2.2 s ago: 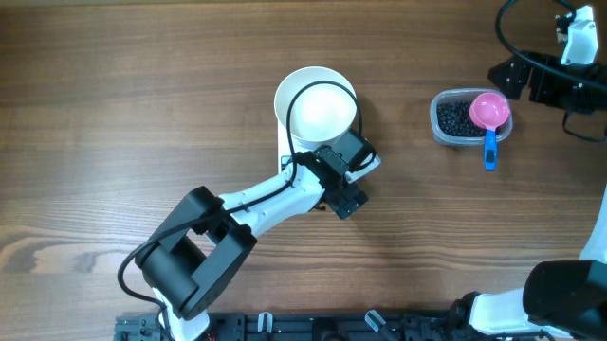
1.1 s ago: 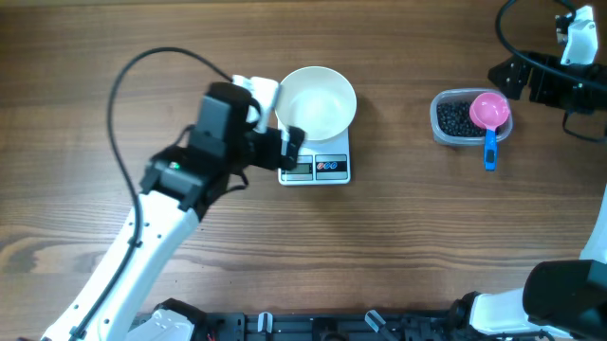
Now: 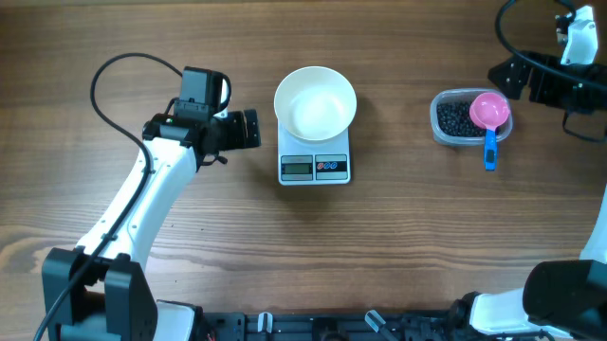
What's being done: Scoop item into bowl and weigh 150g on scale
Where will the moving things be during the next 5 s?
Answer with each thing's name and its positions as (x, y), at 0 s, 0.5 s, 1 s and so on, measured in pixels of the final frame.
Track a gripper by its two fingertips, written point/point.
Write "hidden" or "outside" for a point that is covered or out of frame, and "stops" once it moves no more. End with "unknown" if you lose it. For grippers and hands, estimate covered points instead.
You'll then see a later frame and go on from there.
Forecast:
robot's left gripper: (208, 132)/(253, 128) (276, 185)/(321, 181) (298, 185)/(343, 189) (310, 184)/(335, 218) (314, 171)/(333, 208) (319, 172)/(335, 210) (323, 177)/(338, 215) (318, 175)/(334, 213) (320, 170)/(336, 208) stops

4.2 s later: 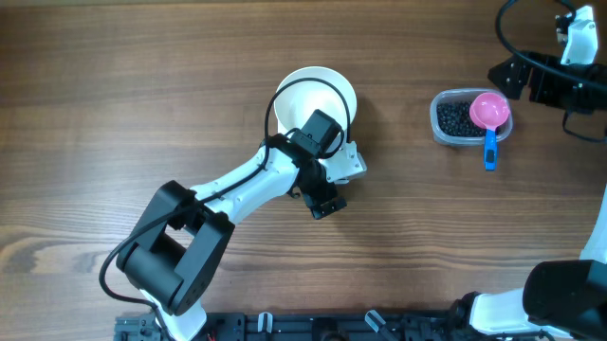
robot's left gripper: (320, 170)/(335, 208) (320, 170)/(336, 207) (320, 164)/(337, 200) (313, 159)/(334, 194) (276, 168)/(317, 177) (140, 175)/(171, 143) (95, 191)/(120, 151) stops

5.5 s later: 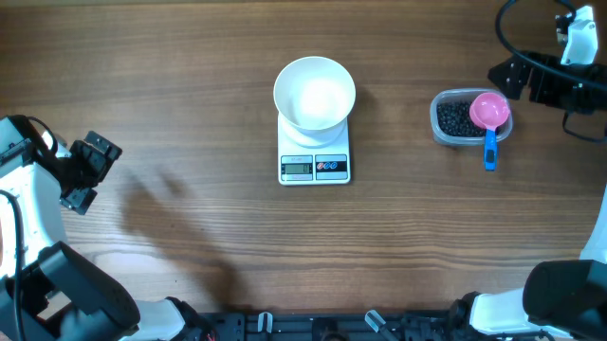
robot's left gripper: (91, 190)/(116, 150) (91, 190)/(116, 150) (77, 165)/(102, 127) (135, 126)/(174, 107) (128, 127)/(169, 108) stops

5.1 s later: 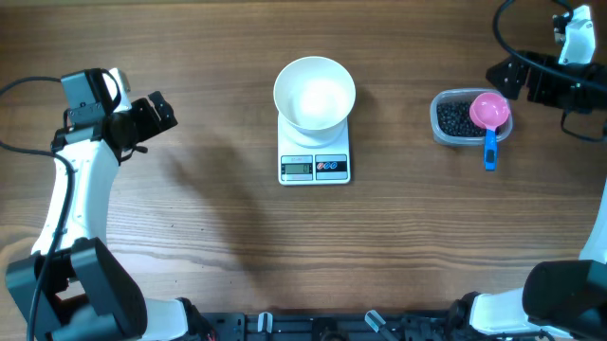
robot's right gripper: (488, 74)/(530, 82) (489, 70)/(531, 81) (495, 60)/(530, 88) (495, 63)/(529, 92) (493, 68)/(528, 98) (494, 79)/(527, 112) (505, 103)/(535, 142) (508, 95)/(539, 133) (520, 118)/(522, 120) (541, 123)/(565, 154) outside

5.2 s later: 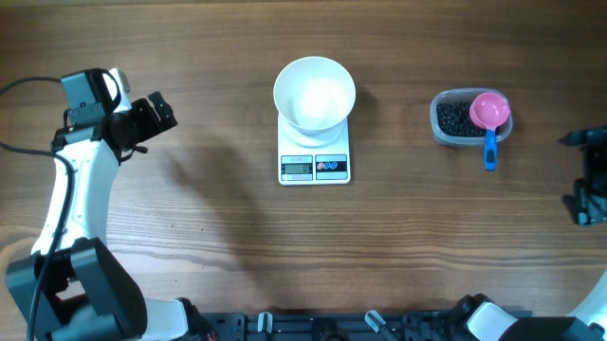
robot's right gripper: (561, 142)/(565, 196) (518, 154)/(523, 203) (497, 146)/(506, 186) (474, 159)/(474, 186) (491, 165)/(494, 191) (504, 138)/(497, 165) (488, 158)/(480, 191) (502, 137)/(497, 163) (489, 149)/(478, 180) (481, 139)/(473, 169) (494, 128)/(482, 156)

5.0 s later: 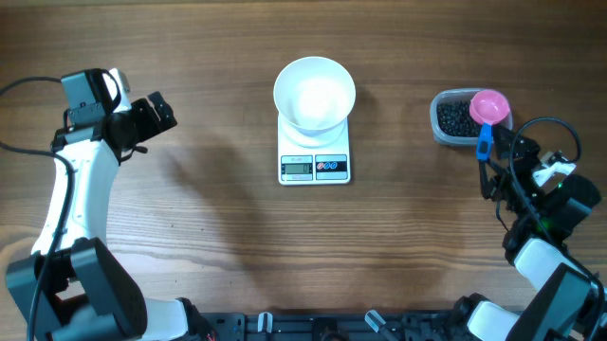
robot's right gripper: (494, 128)/(482, 156) (504, 118)/(490, 142) (504, 124)/(490, 145) (482, 142)/(469, 166) (462, 138)/(452, 169) (455, 144)/(451, 154) (453, 140)/(453, 141) (456, 141)/(454, 161) (461, 142)/(460, 158) (456, 142)/(454, 157) (456, 146)/(456, 147)

